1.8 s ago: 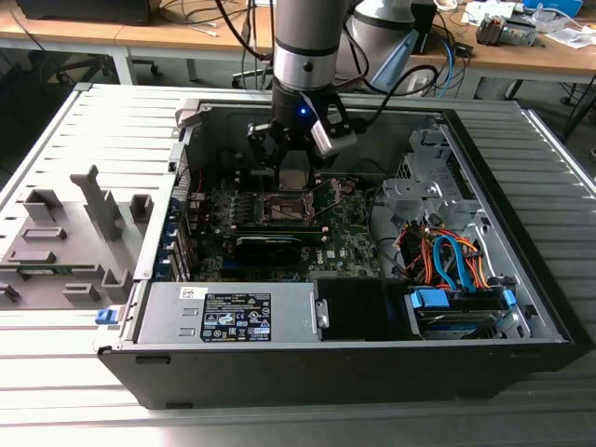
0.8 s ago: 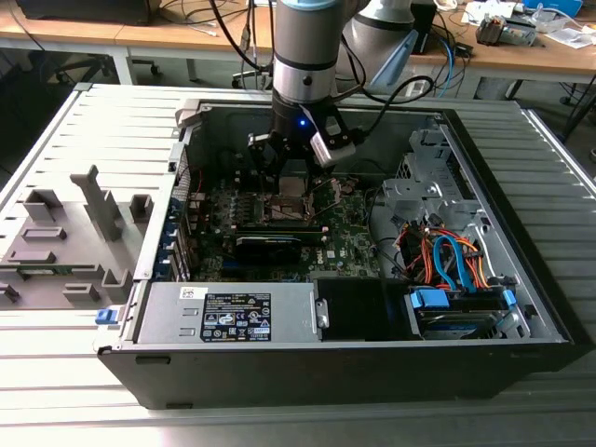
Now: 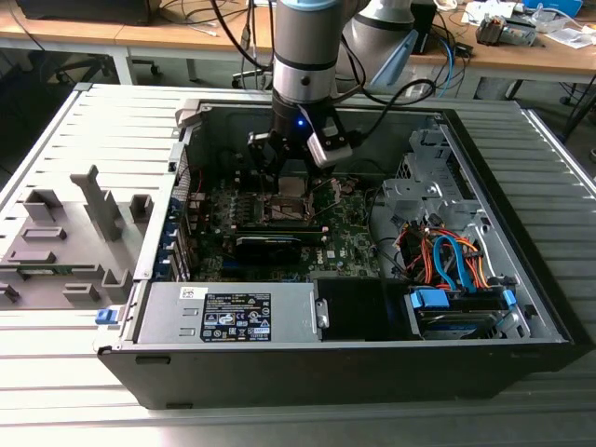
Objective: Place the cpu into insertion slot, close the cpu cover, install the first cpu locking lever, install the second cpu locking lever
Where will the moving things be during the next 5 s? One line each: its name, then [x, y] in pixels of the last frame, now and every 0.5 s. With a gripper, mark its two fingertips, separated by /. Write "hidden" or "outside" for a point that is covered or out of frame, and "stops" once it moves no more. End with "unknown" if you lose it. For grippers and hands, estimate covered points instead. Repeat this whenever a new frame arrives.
gripper: [305, 194]/[278, 192] [305, 195]/[278, 191] [305, 196]/[278, 190] [304, 197]/[278, 190] [304, 198]/[279, 189] [303, 199]/[279, 189] [302, 201]/[280, 189] [302, 203]/[281, 189] [300, 205]/[282, 190] stops

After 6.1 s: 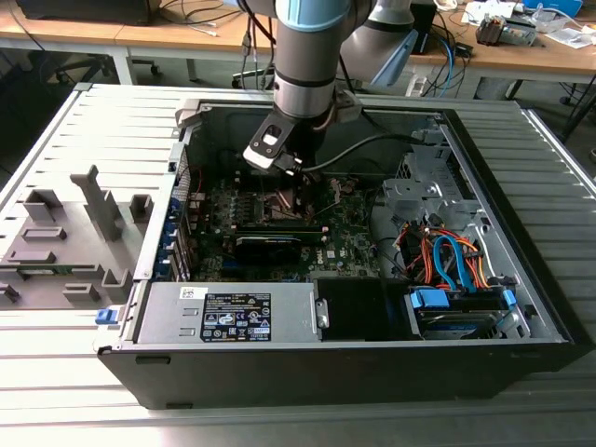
gripper: [297, 211]/[286, 193] [297, 211]/[287, 193] [297, 211]/[288, 193] [296, 212]/[288, 193] [295, 212]/[289, 194] [294, 214]/[290, 195] [293, 214]/[290, 195] [287, 214]/[285, 195] [284, 218]/[283, 199] stops

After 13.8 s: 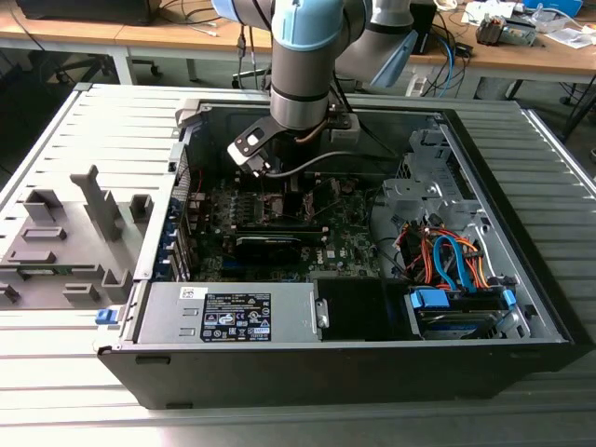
gripper: [289, 218]/[288, 196] [290, 218]/[289, 196] [291, 217]/[289, 196] [291, 216]/[289, 195] [291, 211]/[290, 189] [291, 209]/[290, 192] [290, 206]/[290, 199] [291, 202]/[291, 202] [291, 199]/[291, 199] [292, 199]/[292, 199] [305, 197]/[305, 197]

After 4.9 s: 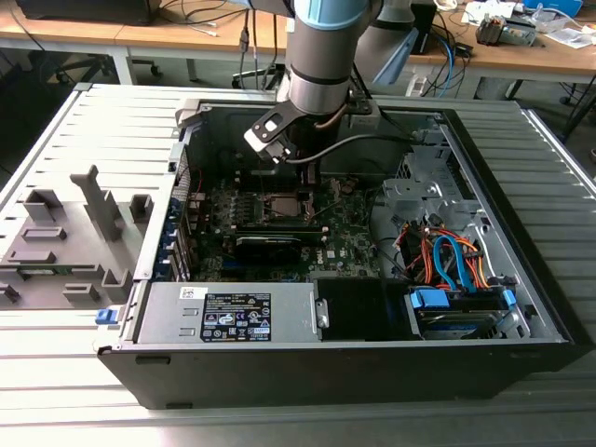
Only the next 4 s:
metal CPU socket cover: [324, 197] [324, 197] [324, 197] [324, 197] [324, 197] [324, 197] [321, 194] [317, 193] [313, 192]
gripper: [303, 198]/[303, 198] [312, 192]/[312, 192] [322, 189]/[322, 189] [338, 186]/[338, 186] [349, 187]/[349, 186] [353, 190]/[353, 190] [341, 193]/[341, 193] [331, 193]/[331, 192] [323, 192]/[323, 192]

